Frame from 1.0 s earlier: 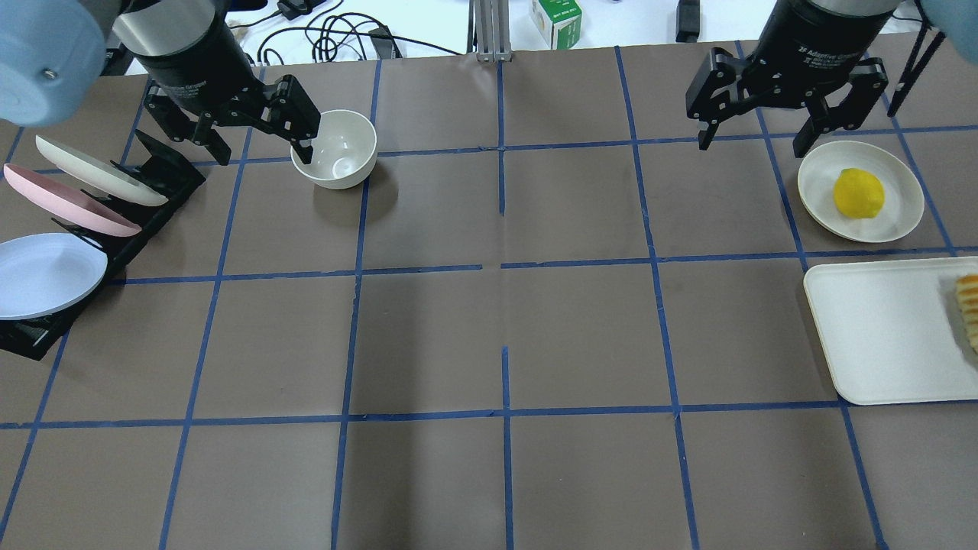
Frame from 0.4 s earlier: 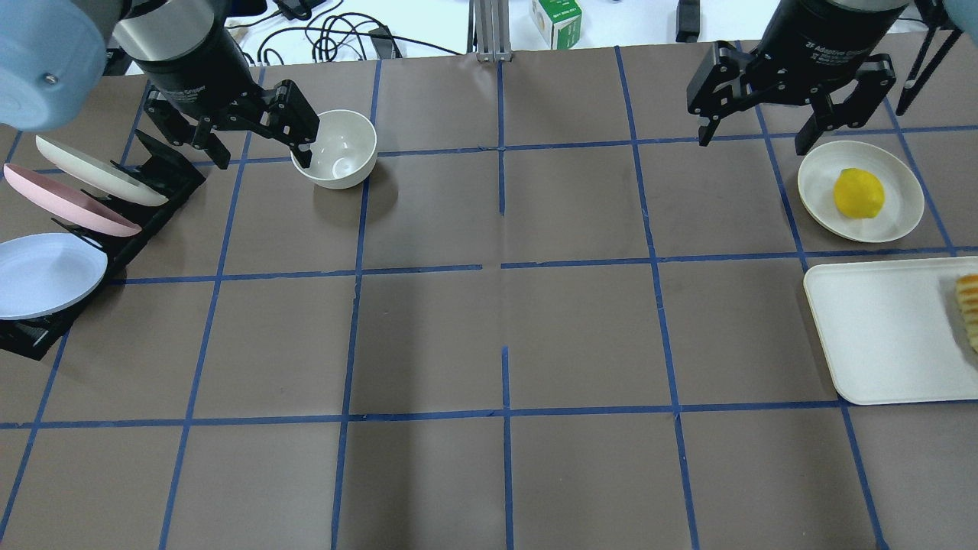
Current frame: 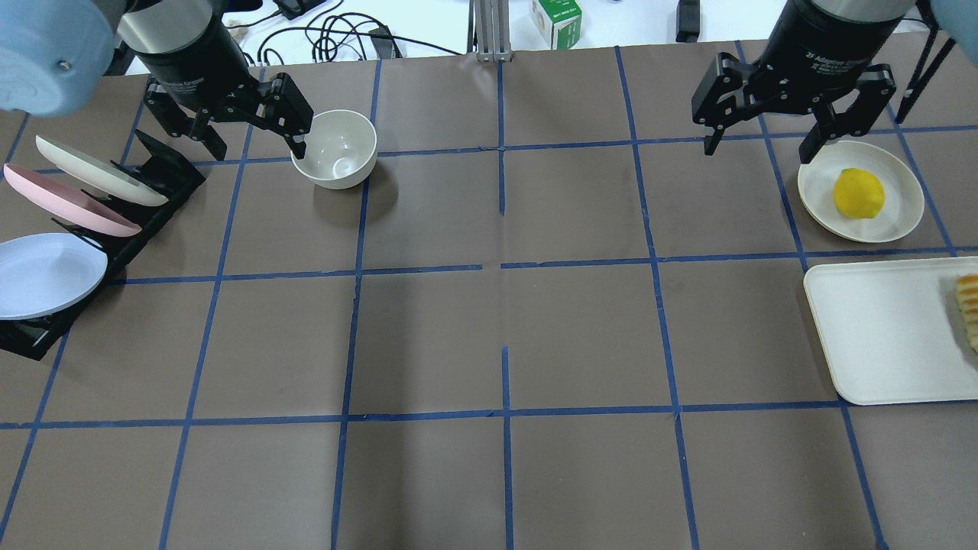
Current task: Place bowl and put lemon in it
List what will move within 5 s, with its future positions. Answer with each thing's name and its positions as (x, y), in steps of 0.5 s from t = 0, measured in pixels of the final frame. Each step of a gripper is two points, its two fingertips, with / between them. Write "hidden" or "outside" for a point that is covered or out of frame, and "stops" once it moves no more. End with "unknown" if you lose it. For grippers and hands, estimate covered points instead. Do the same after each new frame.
white bowl: (335, 148) (335, 148) (335, 148) (335, 148) (335, 148) (337, 151) (359, 147) (430, 152) (482, 199) (498, 230) (497, 237)
yellow lemon: (859, 194) (859, 194) (859, 194) (859, 194) (859, 194) (859, 194) (862, 194) (877, 195) (858, 164) (778, 141) (681, 143)
robot's left gripper: (228, 154)/(300, 152) (245, 130)/(304, 130) (264, 140)/(313, 136) (279, 156)/(323, 151) (289, 160)/(319, 156) (307, 167)/(307, 167) (314, 153)/(314, 153) (382, 157)/(382, 157) (454, 215)/(454, 215) (459, 240)/(459, 240) (444, 230)/(462, 228)
robot's right gripper: (710, 151)/(797, 158) (730, 141)/(805, 152) (773, 143)/(840, 152) (829, 146)/(891, 151) (828, 153)/(886, 157) (827, 164)/(882, 162) (826, 178)/(879, 176) (854, 190)/(892, 188) (853, 157)/(892, 154) (755, 132)/(797, 132) (662, 135)/(703, 137)

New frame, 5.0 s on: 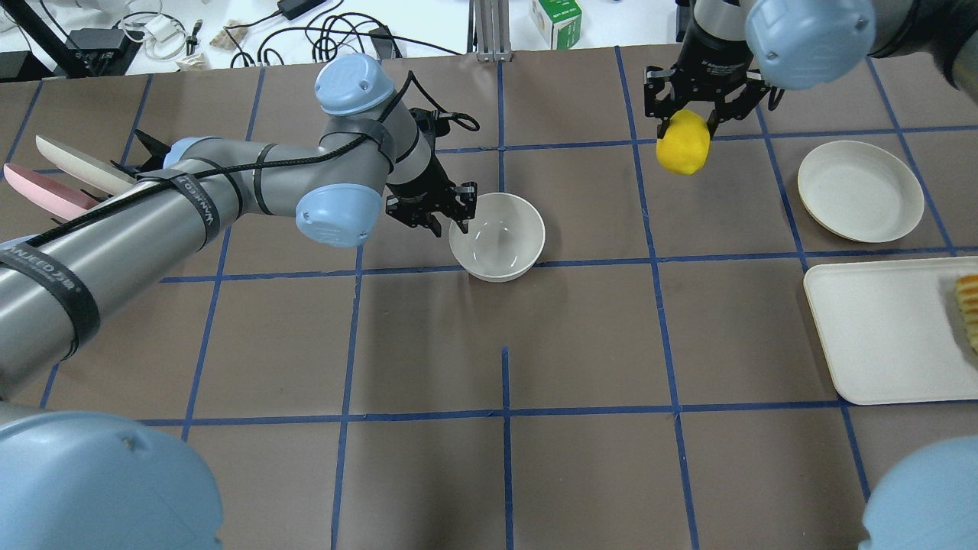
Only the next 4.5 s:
yellow lemon: (683, 142) (611, 159) (536, 191) (493, 222) (497, 242) stops
robot's left gripper: (446, 231)/(462, 229) (364, 177)/(423, 172) (279, 161)/(348, 162) (261, 172)/(332, 172) (256, 173)/(327, 173) stops
robot's right gripper: (664, 135)/(705, 137) (593, 152)/(633, 153) (512, 180)/(548, 183) (479, 216)/(513, 218) (484, 237)/(517, 239) (484, 241)/(521, 244) (492, 218)/(549, 223) (595, 158)/(665, 168) (687, 135)/(767, 152) (691, 145)/(772, 162)

